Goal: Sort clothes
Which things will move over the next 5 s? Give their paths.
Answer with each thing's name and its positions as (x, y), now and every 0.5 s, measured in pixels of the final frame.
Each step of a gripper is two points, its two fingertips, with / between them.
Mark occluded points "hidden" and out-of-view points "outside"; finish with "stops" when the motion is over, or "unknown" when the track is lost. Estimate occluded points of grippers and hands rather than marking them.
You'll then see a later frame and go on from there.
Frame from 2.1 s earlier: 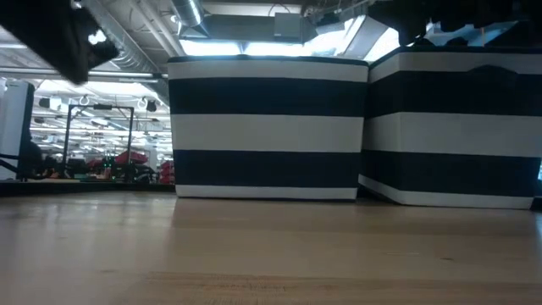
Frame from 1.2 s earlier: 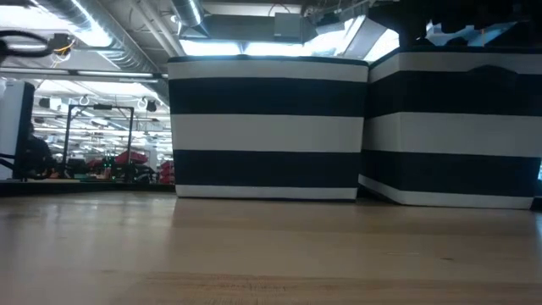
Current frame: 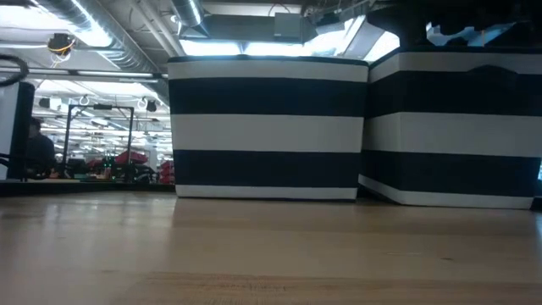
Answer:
gray garment with white tag: hidden (53, 10) (120, 3) (190, 4) (213, 8) (215, 15) (232, 17) (280, 13) hidden hidden hidden
left gripper: outside outside outside outside outside outside outside (151, 71)/(157, 65) (152, 73)/(158, 67) (155, 76)/(161, 70) (151, 65)/(168, 58)
right gripper: (405, 46)/(367, 18) (389, 39)/(361, 4) (346, 41)/(323, 4) (306, 35)/(292, 3) (294, 31)/(286, 3) (299, 34)/(286, 4) (302, 36)/(286, 5) outside outside outside outside

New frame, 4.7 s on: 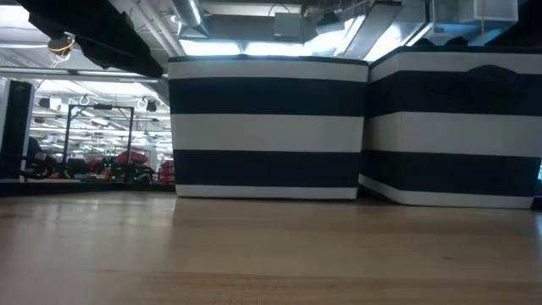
left gripper: (156, 77)/(162, 71) (147, 54)/(174, 46) (137, 32)/(186, 21) (135, 35)/(185, 22) (134, 45)/(181, 29) (133, 56)/(176, 37) (115, 74)/(157, 50) (100, 93)/(142, 65) (97, 105)/(139, 74) stops
right gripper: outside outside (419, 52)/(411, 20) (427, 58)/(420, 27) (436, 65)/(432, 36) (446, 72)/(443, 44) (448, 75)/(445, 48) (449, 81)/(445, 48) (451, 94)/(446, 57) (456, 98)/(454, 66) (462, 96)/(465, 57)

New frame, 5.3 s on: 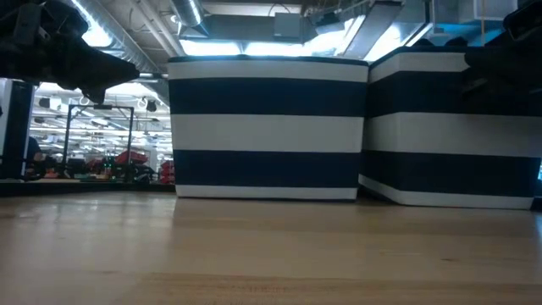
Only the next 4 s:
right gripper: (462, 97)/(465, 57) (463, 94)/(464, 64) (464, 91)/(463, 71) (466, 89)/(463, 71) (468, 88)/(464, 69) stops

